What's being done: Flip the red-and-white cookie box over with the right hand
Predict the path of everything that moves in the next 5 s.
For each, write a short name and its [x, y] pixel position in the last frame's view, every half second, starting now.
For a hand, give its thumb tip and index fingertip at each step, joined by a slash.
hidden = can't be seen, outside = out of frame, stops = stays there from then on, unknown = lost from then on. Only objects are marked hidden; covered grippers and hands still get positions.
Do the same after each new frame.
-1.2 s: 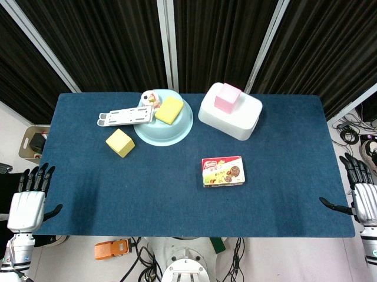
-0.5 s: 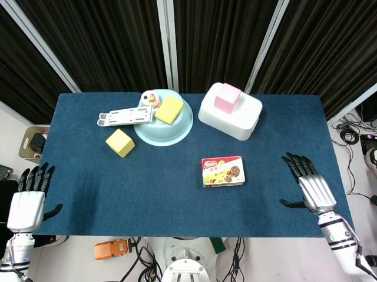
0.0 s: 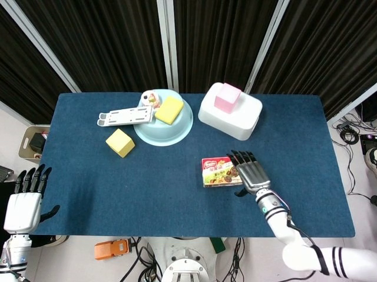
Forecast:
red-and-white cookie box: [223, 172] [223, 172] [223, 170] [217, 163] [213, 160] [211, 165] [209, 169] stops
right robot hand: [235, 193]/[227, 154] [213, 189]/[204, 152] [211, 184]/[204, 154] [207, 175]/[208, 142] [208, 170]/[212, 137] [208, 176]/[211, 141] [213, 184]/[217, 142] [220, 187]/[220, 141] [215, 186]/[208, 142] [209, 185]/[199, 146] [205, 180]/[200, 146]

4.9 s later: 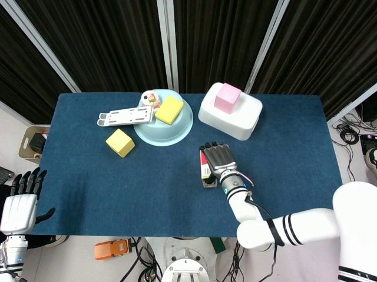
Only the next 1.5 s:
red-and-white cookie box: [208, 169] [200, 161] [201, 162] [204, 168]
left robot hand: [55, 209]/[47, 170] [58, 207]/[50, 169] [61, 206]/[55, 168] [62, 206]/[56, 168]
right robot hand: [206, 182]/[200, 147] [202, 175]/[199, 140] [208, 175]/[208, 143] [218, 183]/[218, 147]

